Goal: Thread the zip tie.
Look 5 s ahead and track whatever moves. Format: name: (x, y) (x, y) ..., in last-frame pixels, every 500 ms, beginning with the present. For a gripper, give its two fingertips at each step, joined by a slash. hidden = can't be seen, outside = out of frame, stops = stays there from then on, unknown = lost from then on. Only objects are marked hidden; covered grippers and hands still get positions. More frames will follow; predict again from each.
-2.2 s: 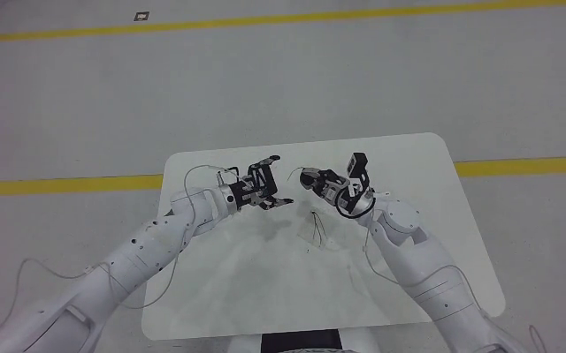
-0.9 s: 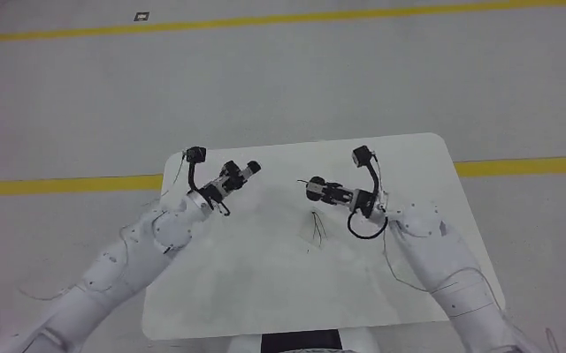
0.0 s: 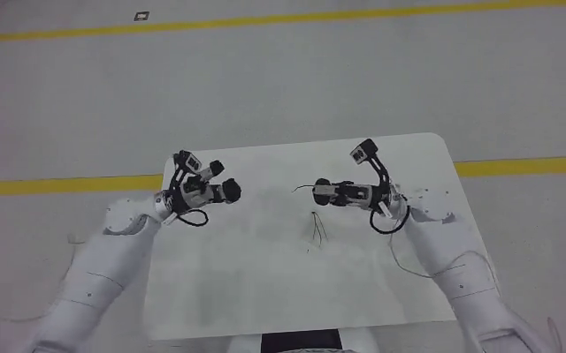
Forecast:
black zip tie: (310, 186) (298, 195) (286, 204) (276, 209) (270, 209) (265, 210) (261, 213) (258, 216) stops
robot's left gripper: (239, 183)/(219, 158) (243, 193)/(217, 168) (254, 207)/(230, 186) (268, 216)/(247, 193) (274, 222)/(249, 198) (276, 222)/(252, 197) (274, 217)/(257, 199) (272, 214)/(267, 207) (271, 214)/(270, 212) (270, 213)/(270, 213) (266, 212)/(265, 212)
robot's right gripper: (312, 186)/(311, 186) (309, 182)/(308, 182) (300, 195)/(299, 195) (277, 209)/(277, 210) (271, 207)/(271, 208) (266, 207)/(265, 207) (268, 214)/(268, 214) (273, 216)/(273, 217) (273, 219)/(273, 219) (273, 218)/(272, 220) (290, 206)/(282, 218)

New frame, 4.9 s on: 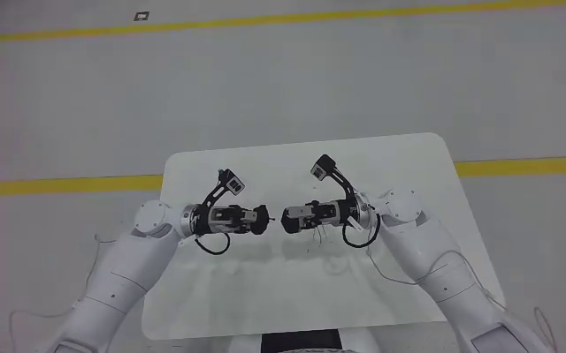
black zip tie: (256, 218) (250, 217) (237, 217) (210, 200) stops
robot's left gripper: (267, 213)/(267, 212) (257, 210)/(256, 210) (248, 209)/(247, 209) (220, 189)/(219, 189) stops
robot's right gripper: (288, 207)/(281, 217) (291, 206)/(284, 217) (291, 206)/(284, 217) (287, 220)/(304, 220) (289, 226)/(322, 217) (288, 225)/(322, 216) (284, 226)/(326, 212) (291, 226)/(332, 209) (290, 225)/(331, 206) (304, 226)/(322, 217) (311, 227)/(311, 227)

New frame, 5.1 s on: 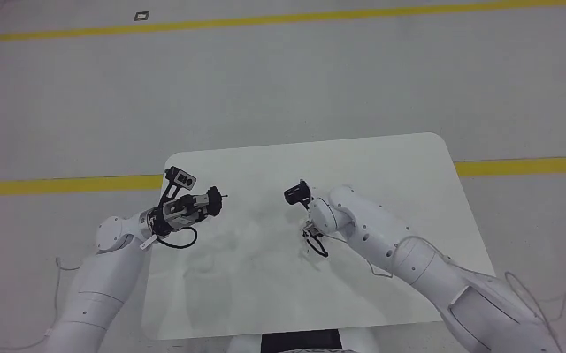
black zip tie: (317, 227) (317, 227) (317, 227) (317, 227) (316, 227) (315, 227) (312, 227) (311, 225) (310, 217) (309, 206) (309, 202)
robot's right gripper: (309, 227)/(311, 227) (307, 226)/(311, 224) (308, 227)/(314, 225) (311, 225)/(311, 225) (314, 223)/(314, 223) (311, 226)/(315, 224) (311, 226)/(315, 224) (312, 224)/(313, 224) (310, 220)/(311, 220) (305, 205)/(305, 205) (307, 200)/(307, 200)

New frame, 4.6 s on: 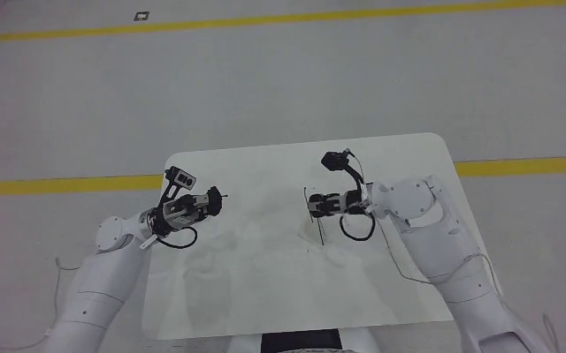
black zip tie: (210, 200) (210, 200) (234, 204) (256, 206) (255, 201) (260, 203) stops
black zip tie: (309, 205) (309, 201) (297, 194) (286, 185) (286, 169) (284, 168) (282, 172) (280, 175) stops
robot's left gripper: (220, 189)/(219, 189) (220, 189)/(219, 189) (244, 191)/(244, 191) (264, 195)/(264, 195) (265, 190)/(264, 190) stops
robot's right gripper: (305, 203)/(305, 203) (307, 200)/(307, 200) (296, 185)/(297, 185) (283, 188)/(283, 188) (280, 171)/(280, 171) (281, 168)/(281, 168) (276, 174)/(276, 174) (274, 177)/(275, 177) stops

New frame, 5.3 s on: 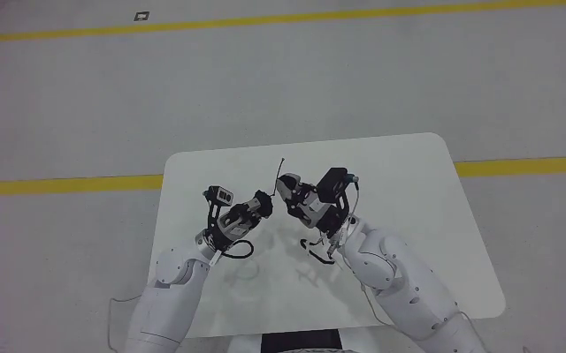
black zip tie: (278, 176) (277, 178) (278, 177) (277, 178) (277, 178) (279, 176) (285, 167) stops
robot's right gripper: (274, 176)/(275, 176) (274, 178)/(274, 177) (274, 177)/(275, 177) (274, 177)/(274, 177) (273, 178)/(274, 178) (274, 177)/(275, 176) (282, 167)/(282, 167) (282, 175)/(282, 174) stops

